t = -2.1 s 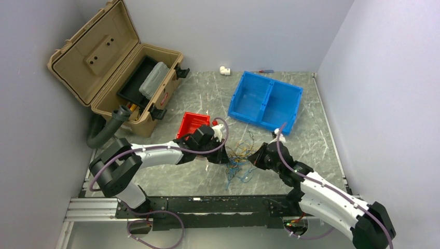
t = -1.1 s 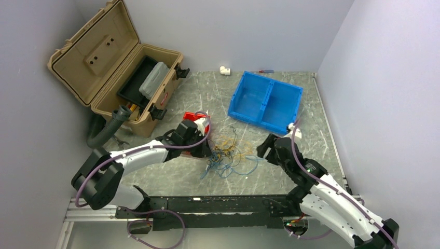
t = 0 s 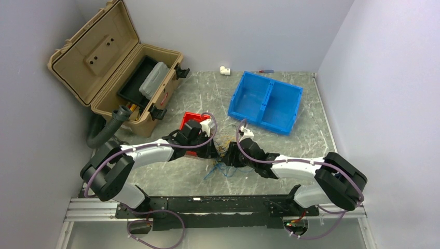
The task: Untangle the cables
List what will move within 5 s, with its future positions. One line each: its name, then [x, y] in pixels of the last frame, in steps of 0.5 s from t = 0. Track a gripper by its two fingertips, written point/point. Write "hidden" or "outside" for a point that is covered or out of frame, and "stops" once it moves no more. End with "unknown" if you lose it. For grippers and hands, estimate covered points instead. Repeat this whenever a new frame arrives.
blue cable: [221, 168] [221, 169] [224, 168] [227, 159] [226, 155] [226, 160] [227, 165] [229, 169] [229, 168] [227, 167] [226, 167]
robot's left gripper: [219, 157]/[219, 157] [219, 159]/[219, 159] [220, 159]/[220, 159] [219, 151]/[219, 151] [206, 145]/[206, 145] [212, 148]/[212, 148] [214, 154]/[214, 155] [215, 171]/[215, 171] [209, 166]/[220, 170] [207, 160]/[220, 162] [203, 158]/[215, 158]
robot's right gripper: [222, 159]/[229, 159] [220, 157]/[227, 156] [221, 154]/[221, 154] [240, 150]/[241, 150] [275, 156]/[275, 156] [241, 150]/[257, 151] [226, 160]/[240, 158] [258, 153]/[264, 155] [258, 146]/[273, 151] [233, 155]/[246, 155] [233, 156]/[233, 156]

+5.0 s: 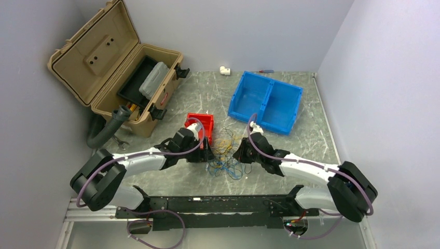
black cable: [230, 150] [238, 147] [243, 147] [248, 149] [248, 153] [246, 153] [243, 151] [251, 144] [265, 122] [275, 102] [276, 104]
blue cable: [225, 166] [236, 157] [240, 158] [241, 160] [229, 164] [221, 165] [213, 168] [221, 173] [232, 179] [238, 183] [236, 182]
yellow cable: [224, 149] [236, 144] [240, 144] [241, 145] [231, 150] [223, 153] [216, 153] [224, 158] [234, 164] [239, 169] [238, 168]
robot's left gripper: [202, 158]/[215, 158] [204, 152]/[217, 153] [216, 155]/[230, 157] [230, 156]/[230, 156] [216, 155]/[216, 155] [196, 153]/[196, 153] [198, 158]/[198, 158] [208, 167]/[208, 167] [220, 176]/[220, 176] [222, 182]/[222, 182] [209, 171]/[221, 178]
robot's right gripper: [234, 155]/[234, 155] [250, 147]/[250, 147] [253, 151]/[253, 151] [257, 153]/[257, 153] [288, 142]/[288, 142] [305, 141]/[305, 141] [301, 135]/[301, 135] [287, 121]/[287, 121] [299, 79]/[299, 79] [328, 39]/[329, 40] [322, 47]/[322, 47]

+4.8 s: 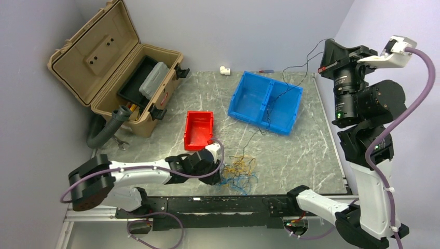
black cable: [277, 103] [274, 105] [275, 104] [281, 103] [284, 106] [260, 123] [239, 138] [237, 141] [242, 144] [245, 143] [246, 141]
blue cable: [237, 182] [235, 181] [234, 181] [233, 180] [232, 180] [228, 172] [226, 168] stops
robot's left gripper: [216, 177]/[220, 180] [207, 153]/[223, 163] [237, 133]/[252, 145] [243, 146]/[243, 146] [232, 148]/[232, 148] [232, 132]/[232, 132] [233, 121]/[233, 121] [240, 115]/[240, 115] [247, 121]/[247, 121] [249, 121]/[249, 121] [243, 118]/[251, 126]
robot's right gripper: [329, 40]/[329, 40] [314, 54]/[314, 54] [318, 51]/[318, 52] [334, 49]/[334, 49] [352, 63]/[352, 63] [304, 87]/[304, 87] [255, 113]/[255, 113] [242, 126]/[243, 126] [239, 131]/[240, 130] stops

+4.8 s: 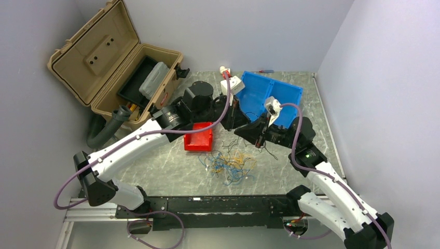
black cable: [245, 141] [248, 142] [256, 138] [257, 136] [282, 131] [291, 128] [287, 126] [285, 123] [283, 119] [282, 115] [282, 105]
blue cable: [226, 167] [228, 166] [244, 159] [247, 164] [256, 162] [271, 163] [279, 165] [273, 166] [263, 166] [254, 166] [238, 167]
yellow cable: [236, 162] [239, 163] [251, 156] [258, 156] [258, 157] [268, 158] [275, 159] [271, 158] [264, 157] [257, 156] [240, 155]
robot's left gripper: [250, 121]/[250, 121] [224, 120]/[237, 132] [222, 137]/[234, 149] [241, 142]/[249, 151] [241, 151]/[241, 151] [233, 152]/[236, 154] [252, 134]/[262, 151] [279, 129]/[287, 147] [270, 147]/[270, 147] [236, 153]/[236, 153] [220, 153]/[220, 153]
robot's right gripper: [235, 131]/[235, 131] [248, 121]/[249, 121] [253, 110]/[253, 109] [253, 108]/[253, 108] [287, 92]/[287, 92] [307, 87]/[307, 87] [295, 87]/[295, 87] [295, 86]/[295, 86] [302, 85]/[302, 85] [305, 81]/[305, 81] [293, 81]/[293, 81]

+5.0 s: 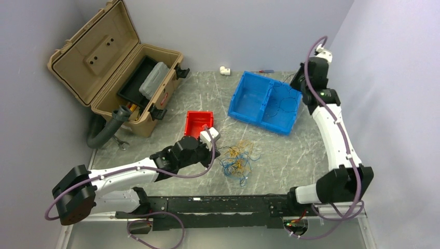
black cable: [282, 104] [285, 100] [281, 108] [279, 112] stops
blue cable: [236, 167] [235, 168] [235, 168] [235, 168] [235, 168] [235, 168] [232, 168] [231, 169] [231, 169] [232, 168] [239, 158]
robot's right gripper: [294, 79]/[295, 80] [294, 84]/[294, 84] [291, 96]/[292, 97] [287, 100]/[290, 101] [283, 89]/[296, 95] [251, 121]/[268, 123] [244, 152]/[258, 151] [239, 156]/[251, 155] [235, 151]/[246, 154] [238, 147]/[239, 147] [252, 135]/[252, 135]

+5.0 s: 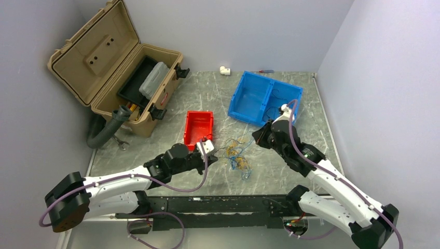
blue cable: [239, 158] [245, 151] [251, 151] [248, 153] [244, 153] [240, 154] [236, 154] stops
yellow cable: [236, 155] [232, 158] [245, 160] [239, 161] [239, 161] [239, 162] [238, 162] [236, 161] stops
robot's left gripper: [218, 159]/[218, 159] [213, 154]/[213, 154] [203, 151]/[203, 151] [209, 156]/[209, 156] [211, 159]/[211, 159] [211, 159]/[211, 159] [210, 154]/[216, 163] [217, 148]/[225, 160] [229, 151]/[237, 160] [234, 156]/[242, 163] [235, 164]/[235, 164]
robot's right gripper: [254, 133]/[254, 134] [281, 123]/[281, 124] [298, 122]/[298, 122] [264, 127]/[265, 127] [224, 138]/[230, 133] [245, 144]/[256, 143] [244, 157]/[251, 156] [239, 149]/[240, 149] [248, 139]/[260, 139] [262, 144]/[275, 147] [253, 157]/[266, 159]

